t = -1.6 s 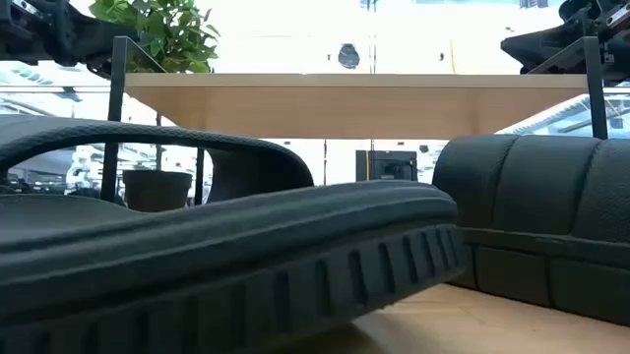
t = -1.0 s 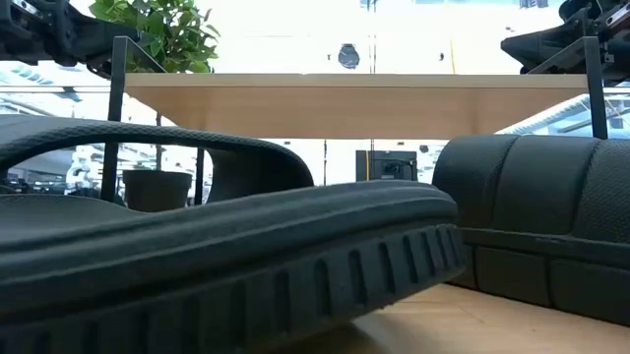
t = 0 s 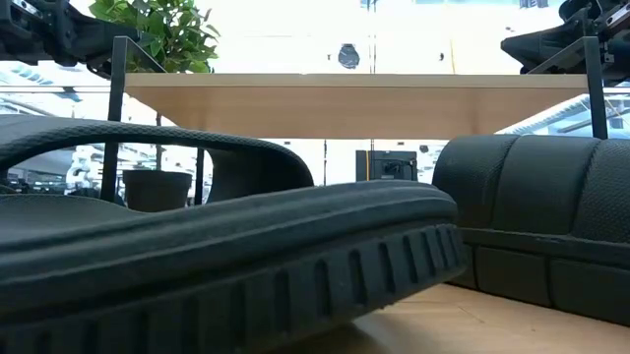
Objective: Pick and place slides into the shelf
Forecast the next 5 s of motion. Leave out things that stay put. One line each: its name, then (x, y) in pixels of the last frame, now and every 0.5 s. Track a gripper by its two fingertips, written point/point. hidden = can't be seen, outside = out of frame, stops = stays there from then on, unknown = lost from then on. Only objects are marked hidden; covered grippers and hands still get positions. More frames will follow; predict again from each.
robot's left gripper: (150, 16)/(148, 15) (150, 16)/(148, 15) (150, 16)/(148, 15) (150, 16)/(148, 15) (150, 16)/(148, 15) (150, 16)/(148, 15) (150, 16)/(148, 15) outside outside outside outside
robot's right gripper: (506, 44)/(506, 44) (506, 44)/(506, 44) (506, 43)/(506, 43) (506, 43)/(506, 43) (506, 44)/(506, 44) (506, 43)/(506, 43) (507, 43)/(507, 43) (507, 42)/(507, 42) (507, 42)/(507, 42) outside outside

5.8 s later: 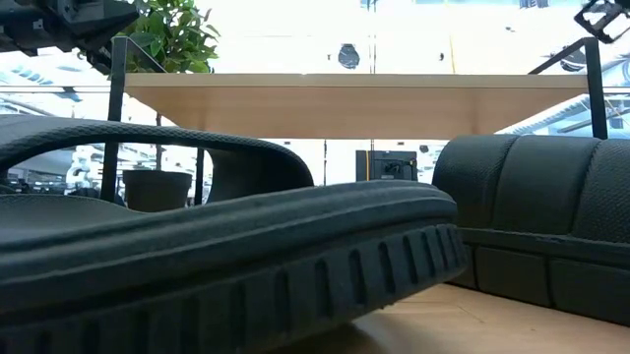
robot's left gripper: outside outside (149, 2)/outside (149, 2)/outside (149, 2)/outside (152, 5)/(150, 3) (165, 1)/outside outside outside outside outside

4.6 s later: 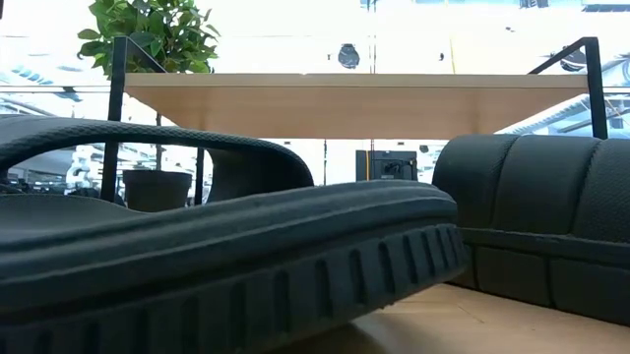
robot's right gripper: outside outside outside outside outside outside outside outside/(586, 33) outside/(574, 75) (615, 182)/(529, 101) (582, 173)/(510, 96)

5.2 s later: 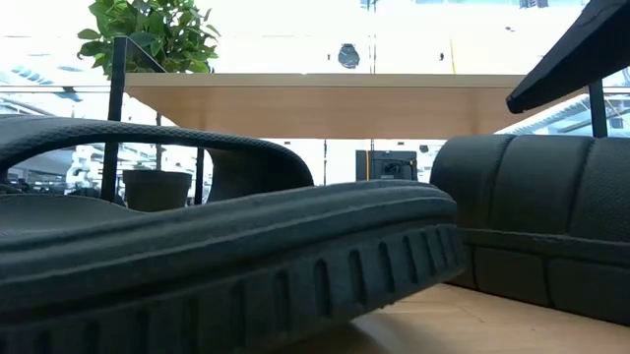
black slide sandal with padded strap: (550, 226) (554, 200) (557, 174) (561, 148) (512, 71) (487, 27) hidden hidden hidden hidden (367, 1)
robot's right gripper: (587, 185)/(511, 110) (589, 157)/(575, 147) (601, 133)/(599, 131) outside outside outside outside outside outside outside outside

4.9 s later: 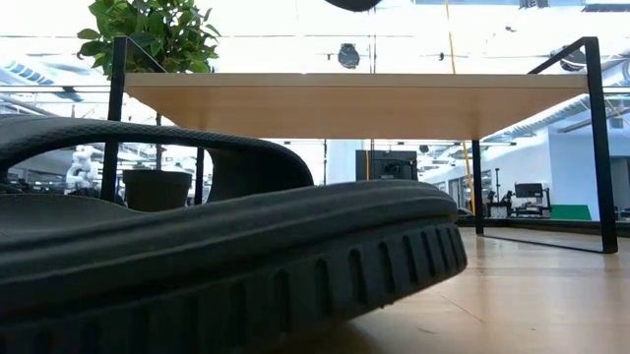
black slide sandal with padded strap: (356, 1) (396, 3) (400, 8) (401, 14) (407, 16) (413, 25) (418, 41) (420, 42) (423, 38) (429, 38) (436, 39)
wooden shelf with black metal frame: (356, 118) (356, 118) (356, 118) (356, 118) (356, 118) (356, 118) (363, 121) (370, 124) stops
robot's right gripper: outside outside outside outside outside outside (413, 36)/(413, 36) (407, 30)/(407, 16) (398, 22)/(398, 11) (399, 42)/(394, 33) (404, 23)/(396, 24)

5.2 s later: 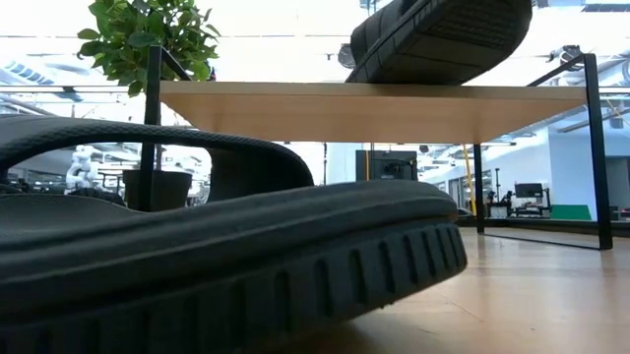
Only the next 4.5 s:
black slide sandal with padded strap: (439, 39) (424, 38) (415, 44) (412, 53) stops
robot's right gripper: (414, 33)/(403, 28) (402, 22)/(400, 20) (401, 28)/(401, 28) (397, 61)/(395, 59) (406, 56)/(394, 55) (408, 13)/(396, 13) outside outside outside outside

